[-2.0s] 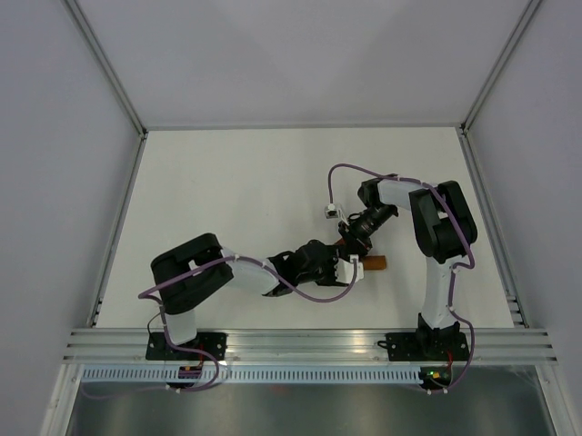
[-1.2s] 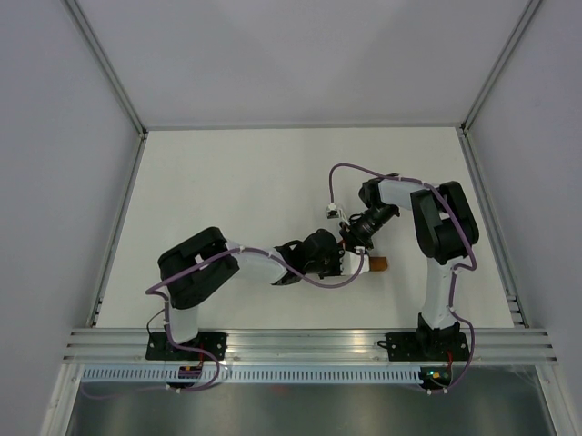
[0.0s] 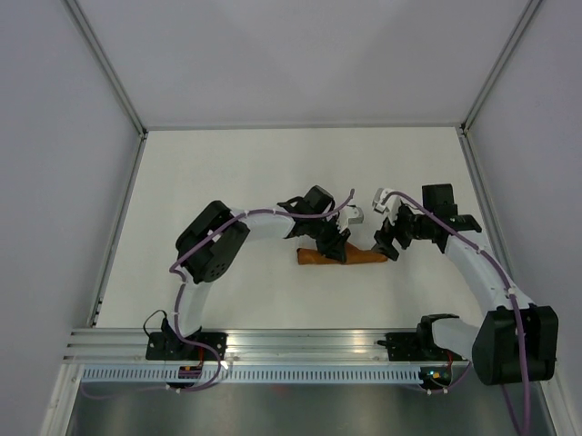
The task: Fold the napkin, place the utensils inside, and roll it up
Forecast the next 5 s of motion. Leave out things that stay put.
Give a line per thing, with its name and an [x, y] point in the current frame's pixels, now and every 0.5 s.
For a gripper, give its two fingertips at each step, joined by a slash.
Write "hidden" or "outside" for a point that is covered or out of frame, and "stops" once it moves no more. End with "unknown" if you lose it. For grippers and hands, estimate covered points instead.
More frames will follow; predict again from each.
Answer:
robot's left gripper: [344, 258]/[345, 261] [341, 264]/[342, 266] [339, 268]/[340, 270] [337, 264]/[339, 267] [322, 236]/[326, 240] [292, 218]/[299, 221] [306, 224]/[317, 235] [329, 250]/[335, 270] [331, 246]/[335, 265] [335, 257]/[336, 260] [338, 255]/[338, 257]
robot's right gripper: [372, 247]/[382, 223] [352, 274]/[356, 247] [344, 273]/[346, 254] [345, 268]/[346, 261] [345, 268]/[345, 263] [343, 265]/[343, 260] [343, 262]/[343, 258] [343, 262]/[343, 258] [343, 261]/[343, 258] [343, 262]/[343, 257] [350, 251]/[355, 234]

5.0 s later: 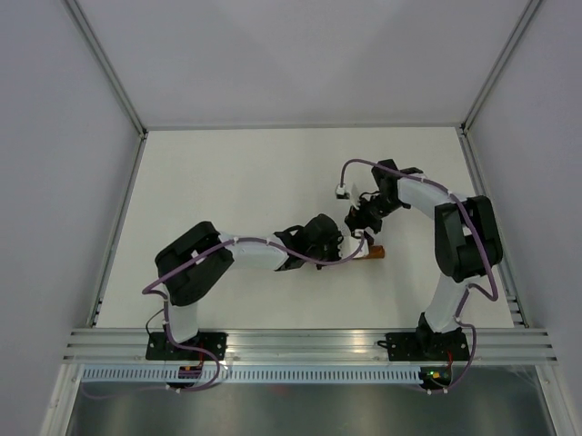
rolled orange-brown napkin: [340, 253] [339, 252] [342, 258] [345, 265] [344, 268] [343, 266] stops
robot's left gripper: [338, 255]/[338, 257] [338, 254]/[338, 256] [343, 259]/[343, 261] [342, 268]/[342, 269] [341, 268]/[341, 271] [338, 263]/[340, 268] [332, 249]/[335, 255] [319, 224]/[324, 229] [298, 232]/[305, 233] [309, 258]/[313, 258] [310, 271]/[314, 271]
robot's right gripper: [352, 248]/[356, 231] [370, 234]/[380, 214] [368, 259]/[375, 234] [355, 272]/[359, 247] [354, 273]/[356, 257] [356, 272]/[357, 263] stops

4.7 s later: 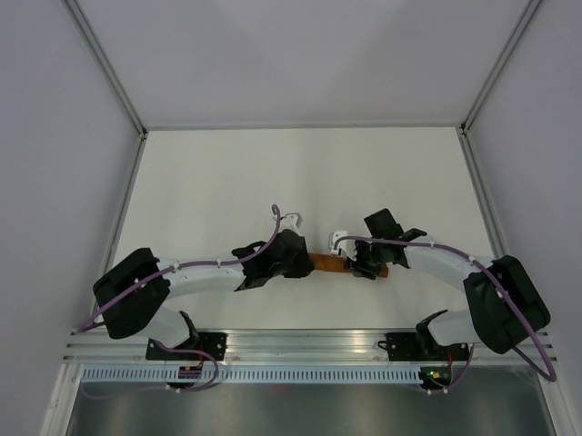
rolled orange-brown napkin: [342, 264] [341, 263] [340, 254] [343, 247] [344, 249] [345, 251] [345, 251] [345, 252] [346, 244] [348, 233] [350, 227]
robot's left gripper: [309, 266]/[313, 266] [312, 270]/[316, 270] [316, 250]/[319, 250] [323, 232]/[327, 231] [319, 242]/[322, 242] [319, 246]/[322, 246] [326, 254]/[328, 254] [328, 254]/[330, 254] [330, 242]/[332, 242] [337, 226]/[339, 226] [340, 221]/[342, 221]
robot's right gripper: [354, 274]/[355, 262] [350, 271]/[351, 260] [344, 266]/[346, 256] [344, 263]/[346, 252] [345, 264]/[348, 253] [346, 265]/[349, 254] [347, 258]/[350, 246] [348, 254]/[352, 241] [355, 238]/[360, 229] [356, 240]/[361, 233] [361, 222]/[369, 215]

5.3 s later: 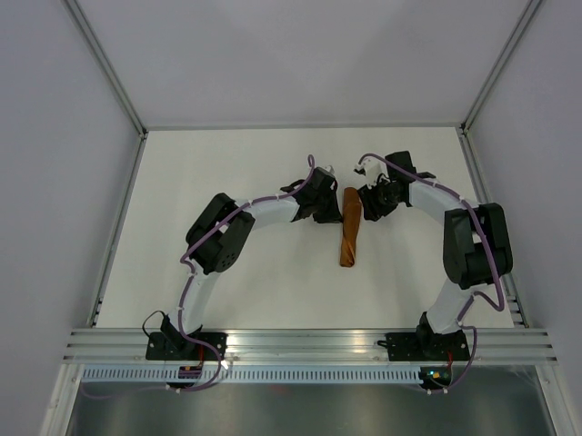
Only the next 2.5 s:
robot's left gripper: [340, 221]/[341, 221] [340, 222]/[341, 222] [339, 223]/[342, 222] [329, 208]/[333, 207] [312, 188]/[319, 188] [275, 197]/[286, 199]
robot's right gripper: [366, 217]/[374, 210] [362, 211]/[370, 205] [362, 210]/[370, 205] [367, 206]/[376, 201] [415, 168]/[432, 162] [425, 181]/[445, 175]

